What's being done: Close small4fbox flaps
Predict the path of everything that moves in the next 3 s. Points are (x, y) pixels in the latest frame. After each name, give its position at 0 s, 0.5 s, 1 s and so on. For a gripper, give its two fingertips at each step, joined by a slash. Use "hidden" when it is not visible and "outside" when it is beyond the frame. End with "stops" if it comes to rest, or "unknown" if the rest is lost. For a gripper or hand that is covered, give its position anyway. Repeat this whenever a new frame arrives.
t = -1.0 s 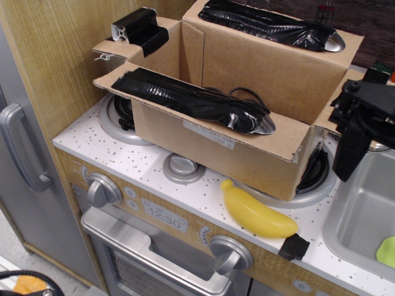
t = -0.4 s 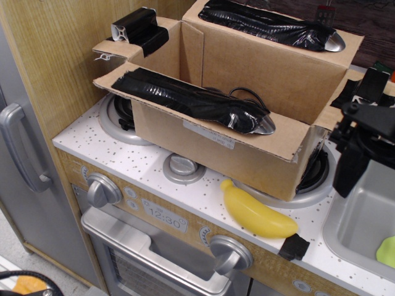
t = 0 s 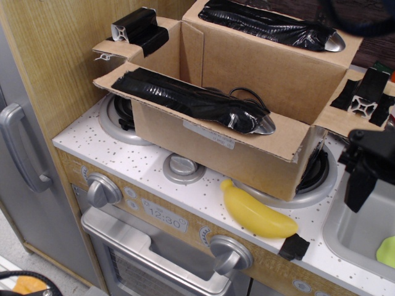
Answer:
small cardboard box flap with taped metal weight: (359, 105) (359, 105) (360, 98) (351, 90) (342, 82) (324, 81) (306, 99)
black robot gripper: (354, 212)/(394, 250) (353, 204)/(394, 242) (359, 182)/(394, 221) (346, 151)/(388, 191) (333, 121)/(381, 161) (306, 94)/(354, 132) (279, 102)/(325, 135)

